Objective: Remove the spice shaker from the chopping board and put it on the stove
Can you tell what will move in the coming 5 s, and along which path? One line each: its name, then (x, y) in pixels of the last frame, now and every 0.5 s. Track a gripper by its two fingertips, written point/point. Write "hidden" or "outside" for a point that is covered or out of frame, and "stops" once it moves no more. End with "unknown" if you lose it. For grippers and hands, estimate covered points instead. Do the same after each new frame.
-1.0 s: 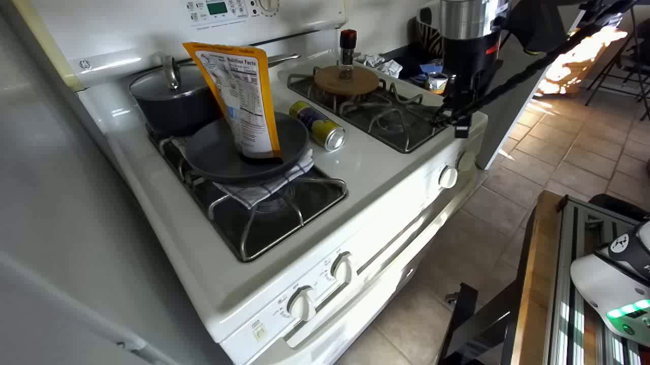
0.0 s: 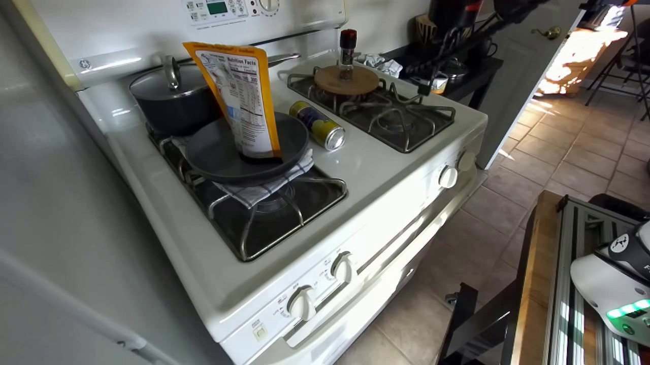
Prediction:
gripper: (440, 72)/(425, 95) outside outside outside (372, 1)/outside (372, 16)/(344, 17) (365, 22)/(337, 24) (359, 34)/(332, 36) (354, 41)/(334, 43) (350, 42)/(337, 44) (348, 31)/(335, 33)

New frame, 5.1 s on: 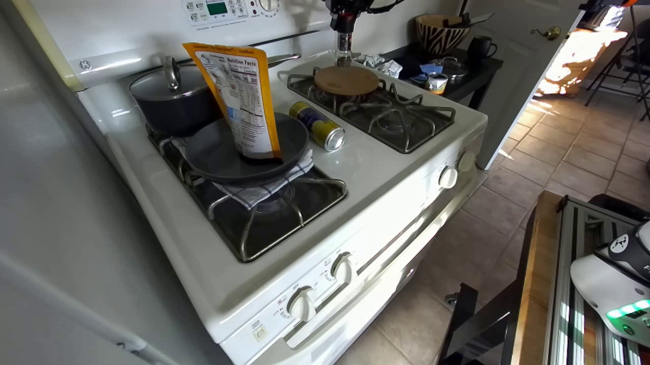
glass spice shaker with red and black cap: (344, 41) (348, 47) (351, 54) (352, 62) (354, 71) (355, 90) (357, 106) (359, 120) (359, 129) (359, 134) (356, 136)
gripper: (348, 27)/(335, 28) (354, 23)/(341, 25) (354, 35)/(341, 35) (357, 36)/(344, 36) (355, 53)/(342, 55) (356, 71)/(343, 75) (359, 84)/(345, 90) (361, 102)/(347, 107) (360, 112)/(346, 117) (360, 117)/(346, 123) (358, 116)/(343, 123)

